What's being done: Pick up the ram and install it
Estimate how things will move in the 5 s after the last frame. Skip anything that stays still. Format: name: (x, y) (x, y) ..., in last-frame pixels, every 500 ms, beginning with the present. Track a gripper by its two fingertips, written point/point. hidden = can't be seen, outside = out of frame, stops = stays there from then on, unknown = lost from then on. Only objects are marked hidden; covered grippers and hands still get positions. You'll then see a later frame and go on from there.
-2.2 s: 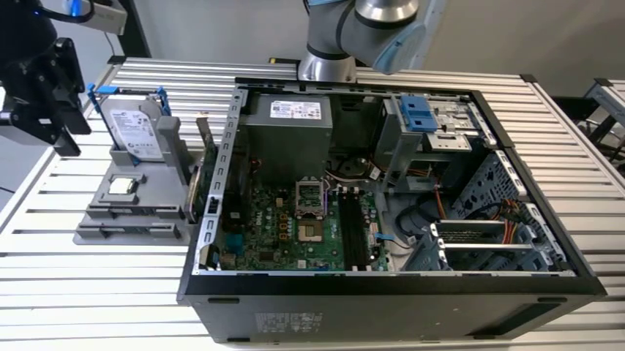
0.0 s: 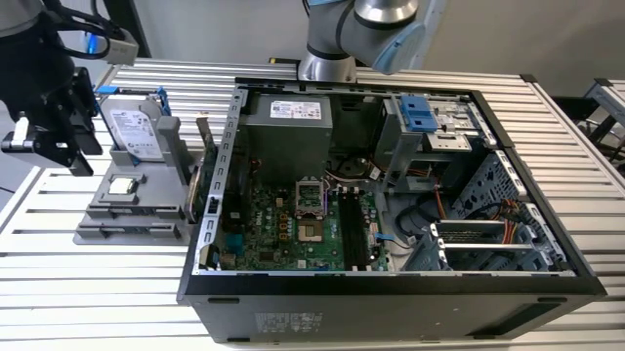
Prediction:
gripper: (95, 132)/(71, 184) (99, 137)/(76, 189) (102, 142)/(79, 193) (105, 147)/(83, 198) (107, 152)/(86, 203) (109, 157)/(89, 208) (112, 162)/(92, 213) (114, 167)/(95, 218) (116, 173)/(97, 223) (118, 178)/(98, 229) (120, 183)/(100, 234)

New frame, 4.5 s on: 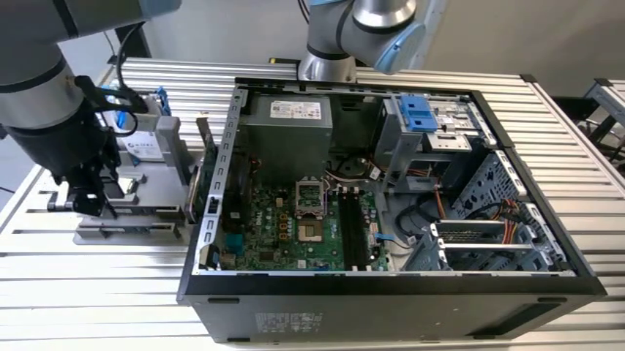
gripper: (118, 178)/(98, 229) (120, 183)/(100, 234) (122, 188)/(103, 239) (124, 192)/(105, 243) (126, 195)/(108, 246) (129, 199)/(111, 249) (131, 202)/(113, 251) (132, 203)/(114, 252) (133, 203)/(115, 252) (133, 203)/(116, 252) (128, 230)/(128, 230)

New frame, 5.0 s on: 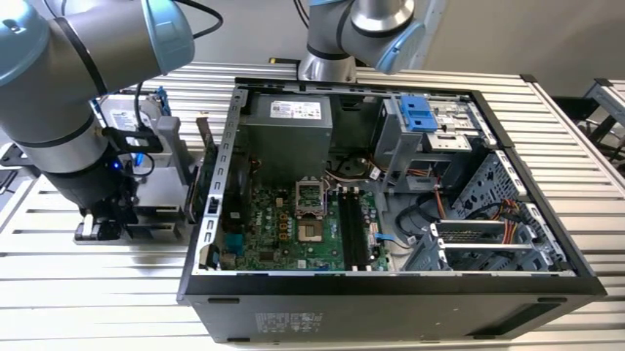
RAM stick: (128, 230) (128, 230) (128, 230) (128, 230) (127, 229) (125, 225) (119, 215) (111, 201) (103, 190) (96, 179) (87, 167)
gripper: (128, 230)/(128, 230) (128, 230)/(128, 230) (128, 230)/(128, 230) (128, 231)/(128, 231) (128, 231)/(128, 231) (127, 229)/(127, 229) (122, 221)/(122, 221) (110, 203)/(110, 203) (103, 193)/(103, 193) (96, 182)/(96, 182) (88, 171)/(88, 171)

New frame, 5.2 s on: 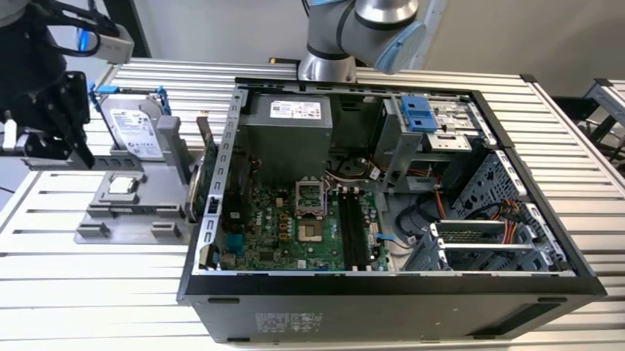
RAM stick: (84, 163) (75, 150) (66, 137) (71, 137) (81, 138) (101, 138) (120, 138) (140, 138) (159, 138) (179, 138) (198, 139)
gripper: (85, 166)/(85, 166) (76, 153)/(76, 153) (67, 139)/(67, 139) (67, 139)/(67, 139) (79, 139)/(79, 139) (99, 139)/(99, 139) (120, 140)/(120, 140) (140, 140)/(140, 140) (161, 140)/(161, 140) (181, 141)/(181, 141) (200, 141)/(200, 141)

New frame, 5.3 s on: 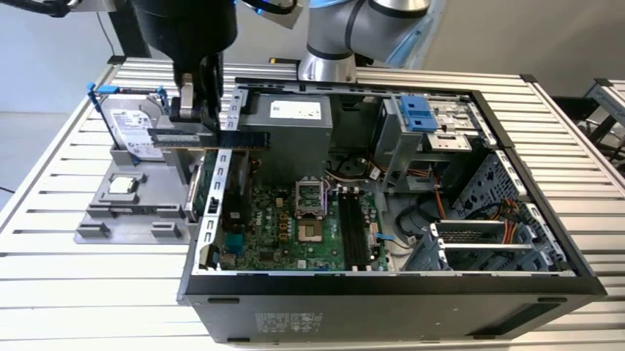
RAM stick: (210, 139) (229, 139) (246, 139) (262, 140) (278, 140) (294, 140) (309, 141) (323, 141) (337, 141) (352, 141) (367, 141)
gripper: (211, 141)/(211, 141) (230, 142)/(230, 142) (248, 142)/(248, 142) (265, 142)/(265, 142) (282, 143)/(282, 143) (297, 143)/(297, 143) (310, 143)/(310, 143) (321, 143)/(321, 143) (334, 144)/(334, 144) (351, 144)/(351, 144) (369, 144)/(369, 144)

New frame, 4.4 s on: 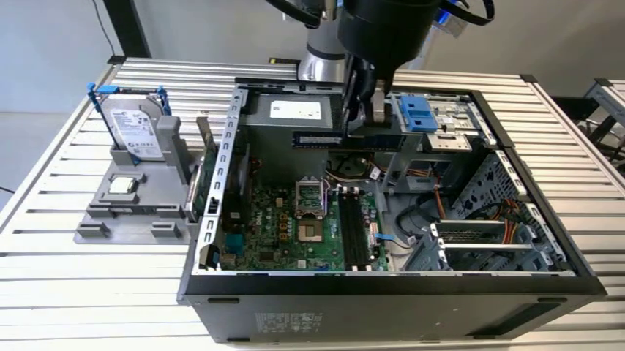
RAM stick: (349, 141) (364, 141) (379, 141) (394, 141) stops
gripper: (347, 144)/(347, 144) (366, 144)/(366, 144) (382, 144)/(382, 144) (395, 145)/(395, 145) stops

